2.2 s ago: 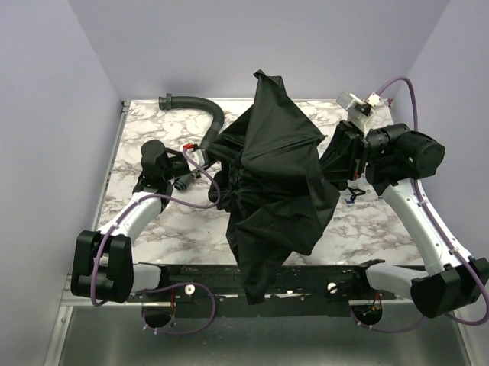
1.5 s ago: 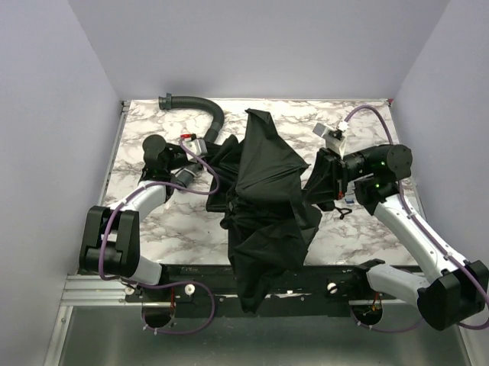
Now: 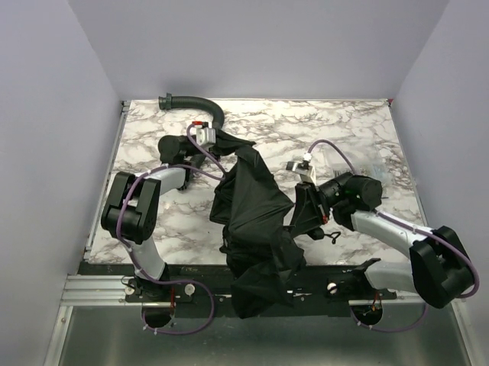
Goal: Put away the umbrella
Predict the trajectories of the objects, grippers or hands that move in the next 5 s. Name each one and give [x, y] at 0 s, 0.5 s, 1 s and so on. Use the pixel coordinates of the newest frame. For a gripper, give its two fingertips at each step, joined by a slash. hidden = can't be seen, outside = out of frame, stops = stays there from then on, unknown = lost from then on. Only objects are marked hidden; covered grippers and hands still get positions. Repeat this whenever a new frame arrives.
black folding umbrella: [255, 227] [245, 200] [241, 178] [242, 178] [246, 182] [248, 184] [249, 183] stops
robot's left gripper: [249, 142]/[249, 142] [251, 140]/[251, 140] [252, 141]/[252, 141] [258, 153]/[258, 153] [253, 154]/[253, 154] [252, 151]/[252, 151] [255, 124]/[256, 132] [224, 90]/[239, 111] [193, 120]/[215, 140] [207, 164]/[219, 189] [204, 166]/[218, 191]
robot's right gripper: [288, 234]/[288, 234] [270, 209]/[269, 209] [265, 184]/[265, 184] [270, 174]/[270, 174] [271, 170]/[270, 174] [278, 162]/[276, 167] [289, 136]/[284, 136] [290, 98]/[280, 88] [259, 118]/[267, 89] [238, 180]/[240, 152] [248, 192]/[254, 168]

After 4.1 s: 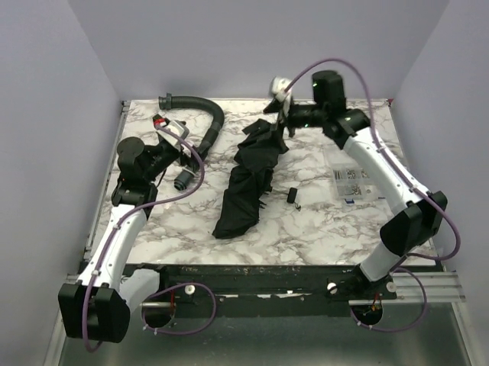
black folding umbrella: [249, 180] [249, 180] [249, 180] [253, 175] [277, 188] [278, 194] [278, 197] stops
robot's left gripper: [188, 123]/[211, 143] [204, 161]/[217, 186] [206, 167]/[218, 192] [213, 173]/[224, 199] [246, 199]/[249, 223] [243, 177]/[257, 190] [235, 158]/[251, 156] [239, 161]/[252, 157] [248, 172]/[254, 170] [262, 192]/[263, 191] [267, 198]/[267, 198]
robot's right gripper: [256, 140]/[262, 112] [239, 184]/[243, 157] [249, 192]/[254, 168] [253, 189]/[254, 177] [279, 204]/[275, 194] [282, 210]/[274, 191] [278, 209]/[266, 187] [279, 227]/[268, 201] [283, 225]/[274, 199] [281, 225]/[275, 200] [278, 222]/[272, 202]

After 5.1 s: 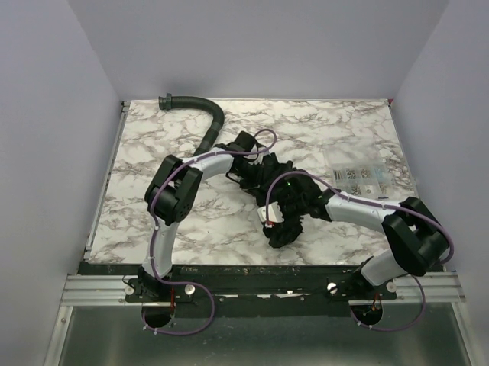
black folding umbrella: [280, 198] [280, 193] [280, 194] [278, 203] [279, 214] [278, 215] [277, 215] [276, 214] [276, 212] [276, 209] [276, 205]
robot's left gripper: [266, 198]/[267, 198] [245, 176]/[253, 173] [247, 158]/[259, 154] [264, 192]/[269, 191] [269, 204]/[273, 203] [266, 201]/[270, 200] [262, 197]/[269, 195] [263, 194]/[270, 192] [266, 175]/[275, 171] [223, 133]/[240, 146] [265, 229]/[265, 235]
robot's right gripper: [277, 219]/[272, 205] [277, 218]/[274, 211] [277, 221]/[273, 214] [275, 224]/[270, 217] [277, 232]/[267, 215] [271, 232]/[259, 209] [274, 225]/[268, 198] [280, 227]/[273, 202] [276, 225]/[273, 215] [277, 221]/[275, 213] [279, 217]/[277, 210]

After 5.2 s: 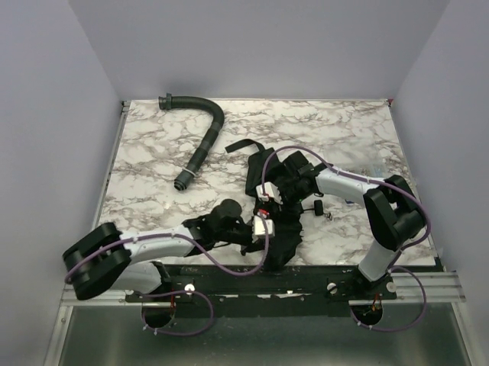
black folding umbrella: [276, 204] [276, 204] [276, 206] [276, 202] [275, 196] stops
robot's left gripper: [273, 245]/[273, 247] [286, 276]/[286, 279] [285, 237]/[287, 250] [275, 257]/[275, 257] [279, 228]/[279, 228] [279, 228]/[279, 228] [281, 226]/[281, 226] [277, 225]/[277, 225] [276, 224]/[276, 224] [247, 226]/[255, 234] [231, 216]/[247, 231]
robot's right gripper: [279, 217]/[277, 210] [279, 217]/[277, 210] [279, 217]/[277, 210] [279, 217]/[277, 210] [280, 217]/[276, 201] [278, 216]/[274, 198] [279, 220]/[274, 203] [281, 220]/[277, 200] [281, 223]/[278, 203] [275, 214]/[274, 205] [277, 217]/[273, 208]

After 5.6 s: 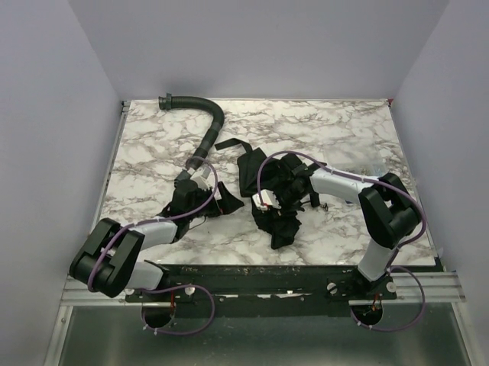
black folding umbrella: [271, 195] [271, 195] [276, 202] [282, 208] [284, 205] [284, 201] [281, 195] [276, 189] [277, 191] [277, 197] [279, 203]
robot's left gripper: [228, 205]/[244, 202] [238, 180]/[249, 175] [257, 198]/[257, 198] [260, 202]/[260, 202] [266, 205]/[266, 205] [268, 206]/[268, 206] [268, 206]/[268, 206] [247, 194]/[253, 192] [254, 179]/[258, 177] [263, 195]/[264, 195] [267, 200]/[267, 200]
robot's right gripper: [278, 220]/[274, 211] [278, 220]/[274, 211] [282, 226]/[276, 210] [284, 229]/[276, 205] [282, 224]/[274, 199] [279, 216]/[271, 192] [276, 211]/[267, 191] [270, 208]/[263, 191] [270, 208]/[264, 195] [271, 215]/[265, 196] [276, 221]/[271, 197]

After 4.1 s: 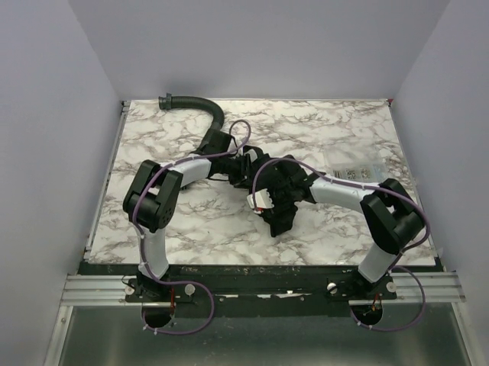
black folding umbrella: [276, 191] [277, 198] [279, 203] [278, 201] [276, 198] [275, 198] [275, 198] [277, 202] [280, 204] [284, 202] [289, 200]
robot's left gripper: [258, 186]/[262, 184] [265, 198]/[266, 198] [266, 200]/[266, 199] [265, 199]/[265, 199] [260, 193]/[263, 193] [223, 150]/[235, 153] [242, 197]/[254, 219] [261, 205]/[269, 231] [268, 204]/[273, 229] [278, 206]/[280, 226] [280, 216]/[281, 219]
robot's right gripper: [270, 208]/[264, 195] [272, 218]/[266, 197] [277, 220]/[271, 196] [272, 215]/[266, 191] [267, 210]/[264, 196] [267, 211]/[263, 199] [269, 211]/[265, 200] [272, 216]/[268, 206] [273, 217]/[268, 208] [281, 222]/[275, 212] [284, 221]/[278, 205]

